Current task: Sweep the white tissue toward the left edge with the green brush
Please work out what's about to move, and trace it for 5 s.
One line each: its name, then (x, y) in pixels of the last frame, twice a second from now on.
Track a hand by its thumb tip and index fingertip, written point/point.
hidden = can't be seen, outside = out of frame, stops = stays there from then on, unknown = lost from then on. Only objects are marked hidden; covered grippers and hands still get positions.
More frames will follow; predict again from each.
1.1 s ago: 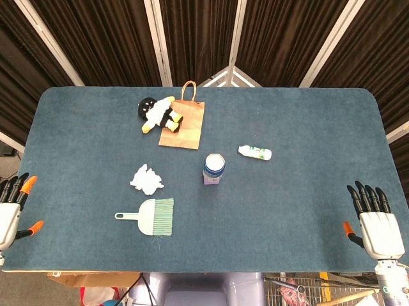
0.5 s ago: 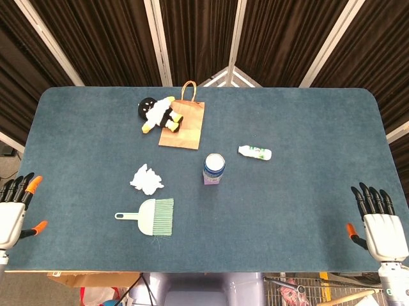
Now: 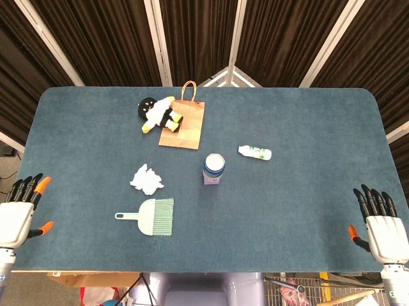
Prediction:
green hand brush: (151, 217) (151, 217) (151, 217) (151, 217) (151, 217) (153, 214) (160, 203) (173, 186) (163, 182) (125, 166) (123, 164)
crumpled white tissue: (147, 180) (147, 180) (147, 180) (147, 180) (147, 180) (147, 180) (147, 180) hidden hidden hidden (135, 181)
left robot hand: (52, 222)/(50, 178) (79, 220)/(80, 189) (108, 220)/(111, 202) (132, 221)/(135, 209) (134, 222)/(136, 211) (135, 217)/(137, 208) (141, 205)/(143, 195) (155, 187)/(157, 177) (147, 184)/(149, 172) (108, 170)/(109, 159) (104, 167)/(105, 157)
right robot hand: (350, 226)/(355, 189) (345, 227)/(349, 190) (341, 227)/(345, 190) (341, 227)/(345, 190) (339, 226)/(344, 190) (339, 226)/(343, 190) stops

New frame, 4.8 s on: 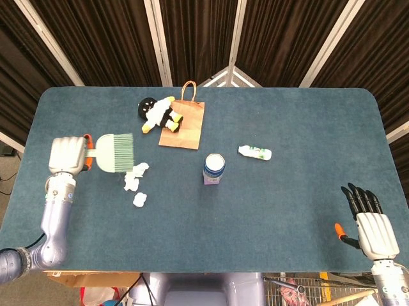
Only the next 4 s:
green hand brush: (110, 153) (142, 180) (127, 179) (97, 157) (129, 173) (116, 175) (96, 163) (100, 178) (123, 212)
crumpled white tissue: (135, 181) (135, 181) (130, 178) (123, 175) (122, 175) (119, 173) stops
left robot hand: (91, 157)/(90, 147) (125, 180)/(127, 170) (110, 180)/(112, 170) (77, 163)/(77, 152) (110, 177)/(111, 166) (98, 179)/(99, 169) (77, 169)/(76, 159) (79, 183)/(79, 173) (101, 215)/(104, 204)

